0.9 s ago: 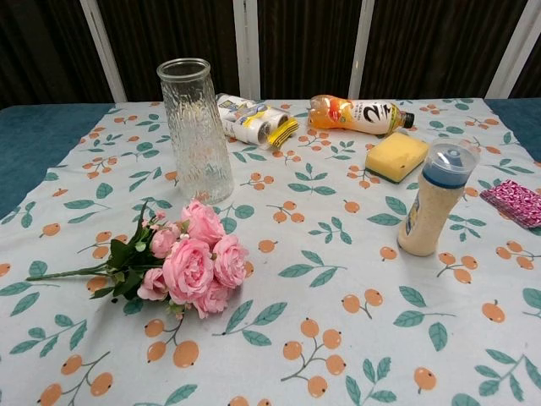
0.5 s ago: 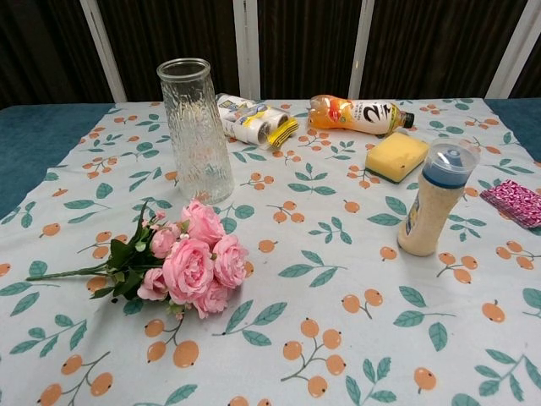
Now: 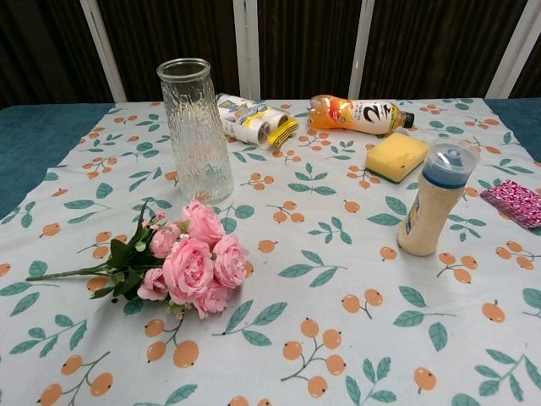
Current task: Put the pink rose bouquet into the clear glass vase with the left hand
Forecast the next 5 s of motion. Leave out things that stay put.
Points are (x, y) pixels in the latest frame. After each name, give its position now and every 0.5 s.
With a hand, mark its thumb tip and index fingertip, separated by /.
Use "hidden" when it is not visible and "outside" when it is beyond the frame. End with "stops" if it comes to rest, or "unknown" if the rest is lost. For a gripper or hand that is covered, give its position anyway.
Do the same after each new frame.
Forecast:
pink rose bouquet: (169, 261) (169, 261) (169, 261) (171, 261) (164, 263) (161, 195) (144, 40) (132, 10) (178, 16) (206, 14) (188, 13)
left robot hand: outside (0, 216)/(31, 138) (121, 294)/(154, 208) (167, 301)/(193, 214) (157, 282)/(178, 223) (164, 212)/(169, 152) outside outside outside outside outside

